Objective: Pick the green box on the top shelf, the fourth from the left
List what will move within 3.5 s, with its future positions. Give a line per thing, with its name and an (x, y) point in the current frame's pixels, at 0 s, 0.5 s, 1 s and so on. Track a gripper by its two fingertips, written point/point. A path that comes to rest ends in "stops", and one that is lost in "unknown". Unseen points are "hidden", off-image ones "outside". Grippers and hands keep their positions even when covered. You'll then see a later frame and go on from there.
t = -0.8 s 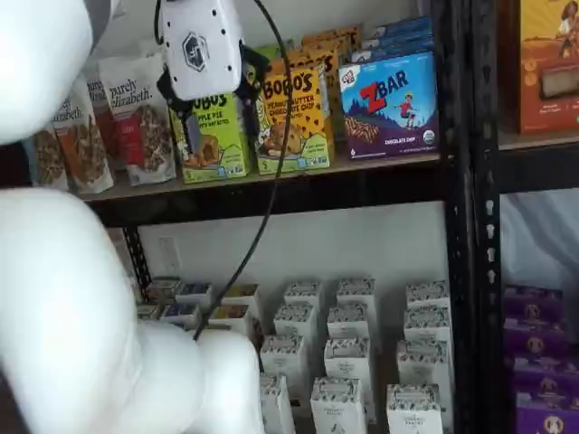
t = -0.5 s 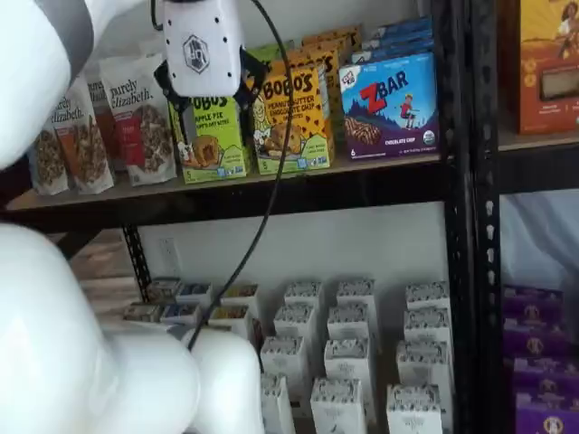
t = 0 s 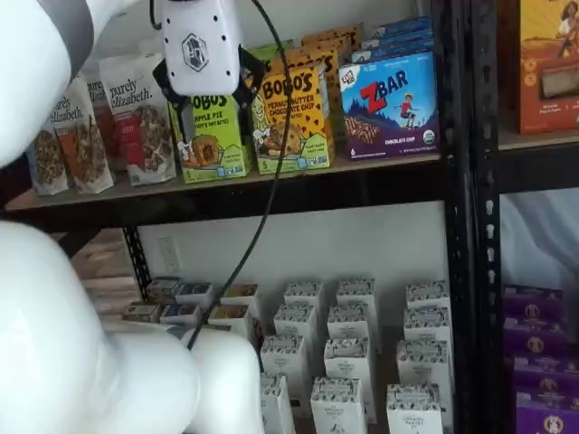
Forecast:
white gripper with black fingers: (185, 143)/(244, 145) (181, 137)/(239, 136) (177, 131)/(234, 128) (176, 115)/(230, 114) (175, 100)/(226, 100) (170, 94)/(219, 93) (167, 91)/(215, 90) (168, 90)/(214, 88)

